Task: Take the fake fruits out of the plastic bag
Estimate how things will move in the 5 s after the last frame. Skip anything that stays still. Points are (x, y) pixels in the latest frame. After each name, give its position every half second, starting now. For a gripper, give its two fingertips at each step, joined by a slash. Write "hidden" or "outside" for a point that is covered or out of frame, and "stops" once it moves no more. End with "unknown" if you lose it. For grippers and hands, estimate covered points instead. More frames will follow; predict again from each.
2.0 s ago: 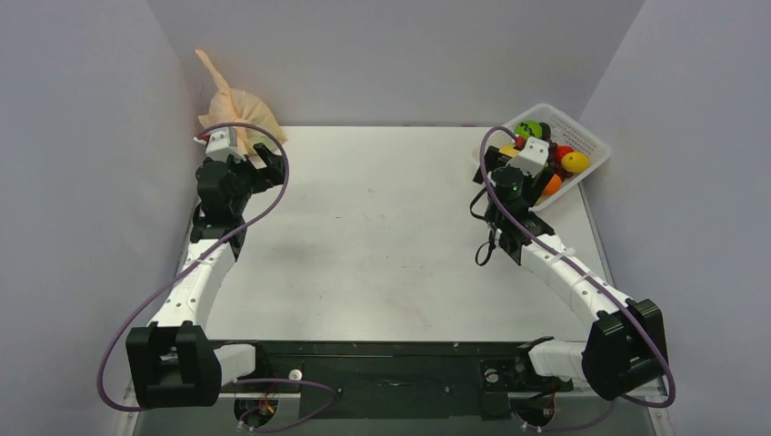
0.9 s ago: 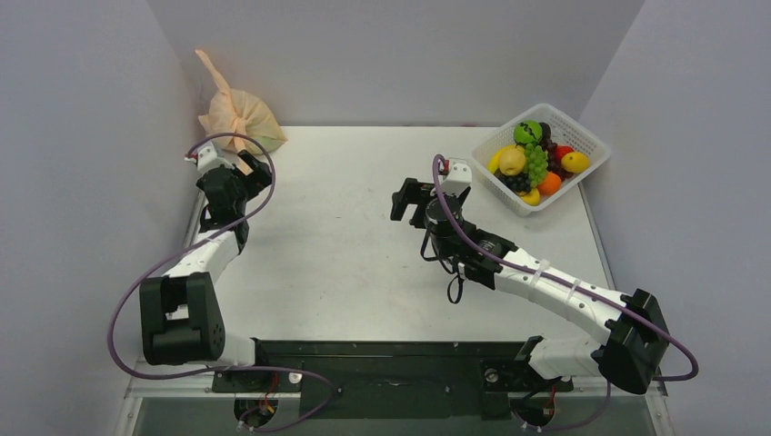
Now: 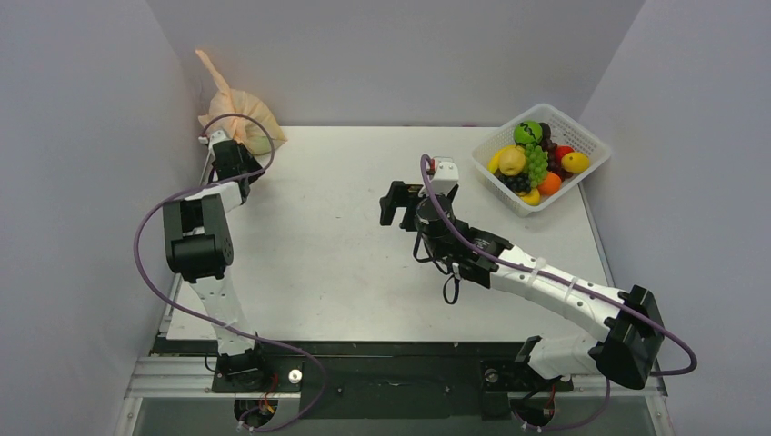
translucent peach plastic bag: (241, 120) (239, 128) (268, 195) (309, 220) (334, 234) (330, 237) (328, 239) (328, 241) (328, 242) (329, 243) (335, 243)
robot's left gripper: (247, 174)/(257, 167) (260, 187)/(260, 187) (332, 235)/(332, 235) (374, 260)/(374, 260) (342, 278)/(349, 276) (314, 269)/(329, 266) (321, 258)/(335, 255) (321, 262)/(321, 262) (326, 263)/(326, 263) (311, 261)/(311, 261) (284, 270)/(284, 270)
robot's right gripper: (382, 199)/(416, 199) (379, 204)/(412, 202) (379, 204)/(410, 202) (392, 197)/(421, 199) (370, 212)/(396, 209) (342, 240)/(363, 232) (336, 244)/(353, 236) (338, 251)/(349, 246) (329, 261)/(342, 254) (351, 242)/(351, 242) (382, 226)/(382, 226)

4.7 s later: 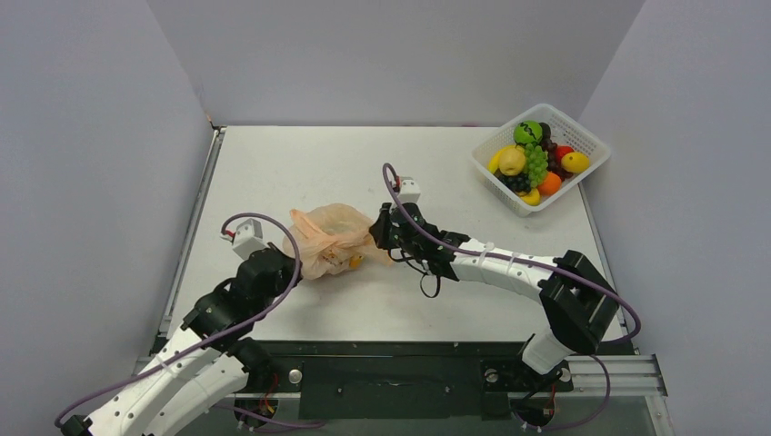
translucent peach plastic bag: (334, 241) (336, 244) (339, 247) (339, 252) (339, 258) (335, 259) (331, 257) (330, 255) (341, 246) (345, 253) (350, 262)
robot's left gripper: (299, 262)/(299, 262) (284, 271)/(286, 270) (286, 246)/(301, 241) (321, 239)/(338, 238) (325, 265)/(340, 263) (335, 262)/(335, 262) (332, 257)/(332, 257) (315, 259)/(315, 259) (280, 256)/(280, 256) (297, 259)/(297, 259) (339, 291)/(349, 295)
robot's right gripper: (370, 229)/(370, 229) (383, 226)/(383, 226) (381, 227)/(381, 227) (379, 228)/(379, 228) (377, 230)/(377, 230) (365, 227)/(379, 224) (352, 239)/(361, 235) (372, 224)/(372, 224) (410, 208)/(410, 208) (400, 213)/(400, 213) (390, 208)/(390, 208)

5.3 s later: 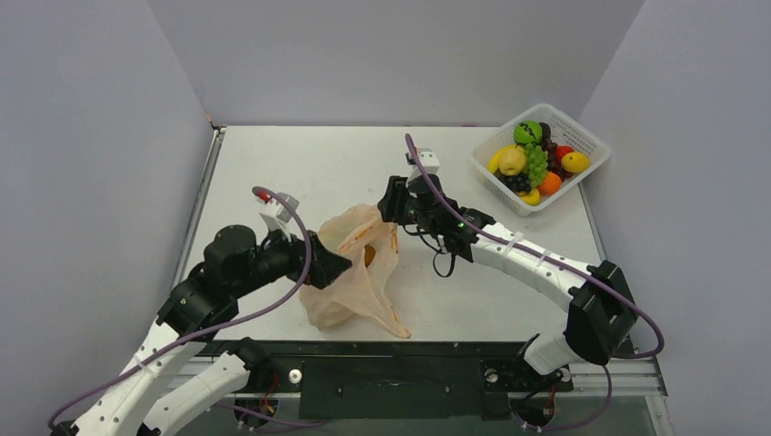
translucent peach plastic bag: (353, 267) (351, 271) (351, 271) (352, 271) (354, 265) (371, 238) (372, 233) (372, 233) (373, 234) (371, 233) (377, 250)
round green fake fruit: hidden hidden hidden hidden hidden hidden (384, 232) (381, 230) (379, 230) (375, 232) (375, 247)
yellow fake banana: hidden hidden hidden hidden hidden hidden (346, 232) (346, 231) (346, 232) (346, 235) (360, 259)
robot's left gripper: (325, 252)/(351, 261) (342, 224)/(370, 234) (360, 249)/(378, 257) (366, 264)/(372, 266) (358, 250)/(358, 250) (275, 208)/(275, 208) (282, 206)/(290, 207) (280, 201)/(307, 207) (283, 202)/(309, 208) (278, 201)/(305, 207) (308, 211)/(329, 213)
robot's right gripper: (379, 205)/(392, 204) (397, 242)/(420, 237) (409, 269)/(430, 263) (384, 260)/(399, 260) (377, 264)/(377, 264) (455, 226)/(455, 226) (426, 192)/(434, 192) (398, 218)/(419, 212) (360, 233)/(377, 228) (364, 247)/(364, 247) (390, 313)/(390, 313)

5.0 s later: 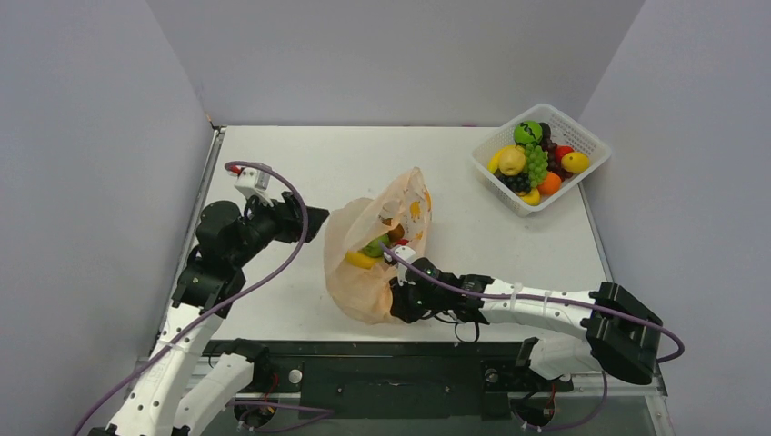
robot's left gripper: (304, 208)/(326, 211) (323, 236)/(340, 236) (367, 221)/(378, 228) (408, 250)/(421, 251) (360, 213)/(375, 206) (366, 212)/(381, 214) (374, 251)/(390, 254) (347, 302)/(365, 300) (350, 284)/(367, 283) (345, 242)/(366, 249) (269, 163)/(312, 174)
robot's right gripper: (389, 313)/(389, 313) (409, 273)/(416, 269) (389, 230)/(398, 228) (412, 283)/(418, 282) (415, 301)/(421, 300) (411, 285)/(419, 283) (389, 281)/(399, 276) (394, 306)/(400, 302) (388, 250)/(408, 242) (394, 256)/(414, 248) (393, 254)/(412, 247)

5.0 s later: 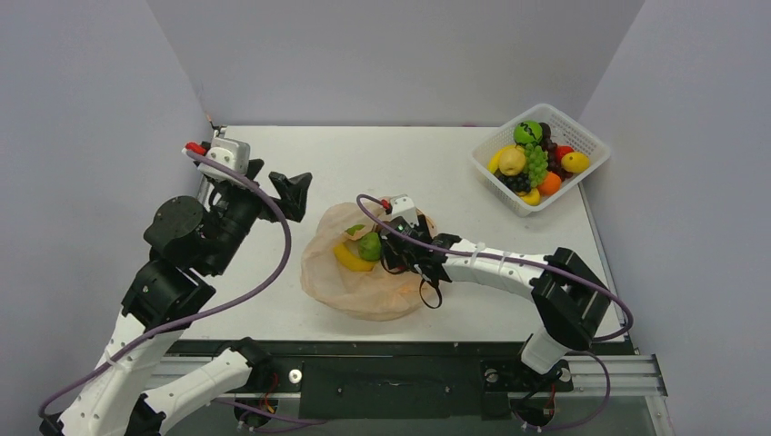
red fake fruit: (401, 258) (400, 257) (400, 257) hidden hidden hidden hidden (445, 208) hidden (540, 138) (573, 129)
robot's left gripper: (267, 162)/(311, 173) (254, 185)/(298, 193) (245, 179)/(290, 185) (267, 188)/(308, 198) (265, 193)/(307, 204) (267, 194)/(308, 204) (265, 193)/(306, 203) stops
robot's right gripper: (393, 254)/(412, 247) (389, 250)/(410, 243) (391, 247)/(411, 241) (391, 251)/(416, 244) (394, 253)/(416, 249) (393, 242)/(416, 238) (410, 235)/(433, 234) (445, 190)/(468, 197) (478, 145)/(498, 159) (533, 138)/(550, 151) (557, 132)/(574, 143)

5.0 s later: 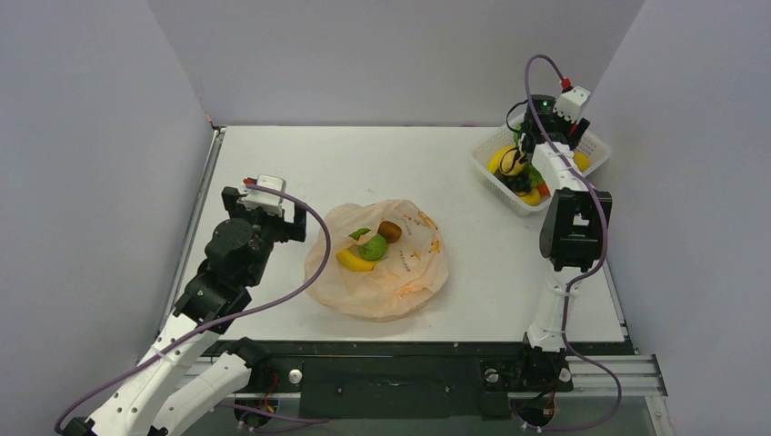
round green fake fruit: (372, 247) (372, 247) (372, 247) (372, 247) (372, 247) (372, 247) (372, 247) hidden hidden hidden (398, 234)
robot's right gripper: (557, 132)/(574, 143) (546, 139)/(572, 146) (538, 137)/(568, 147) (482, 140)/(514, 153) (442, 179)/(476, 183) (379, 235)/(412, 224) (354, 255)/(386, 244) (352, 252)/(382, 243) (360, 251)/(376, 246) (368, 244)/(385, 238) (399, 233)/(417, 227)

